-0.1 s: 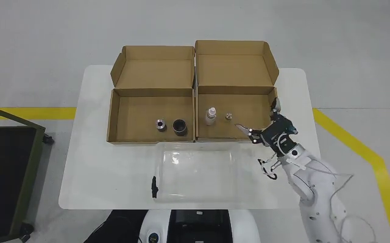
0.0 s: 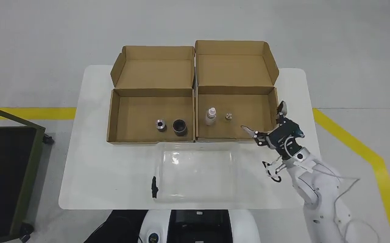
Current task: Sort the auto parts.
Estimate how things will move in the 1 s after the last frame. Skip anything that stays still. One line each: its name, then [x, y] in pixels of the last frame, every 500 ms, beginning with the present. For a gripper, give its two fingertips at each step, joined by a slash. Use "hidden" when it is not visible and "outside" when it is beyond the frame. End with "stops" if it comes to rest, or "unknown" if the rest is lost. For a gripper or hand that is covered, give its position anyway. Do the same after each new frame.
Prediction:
robot's right gripper: [240, 128]/[277, 102] [258, 129]/[297, 107] [259, 130]/[298, 107]

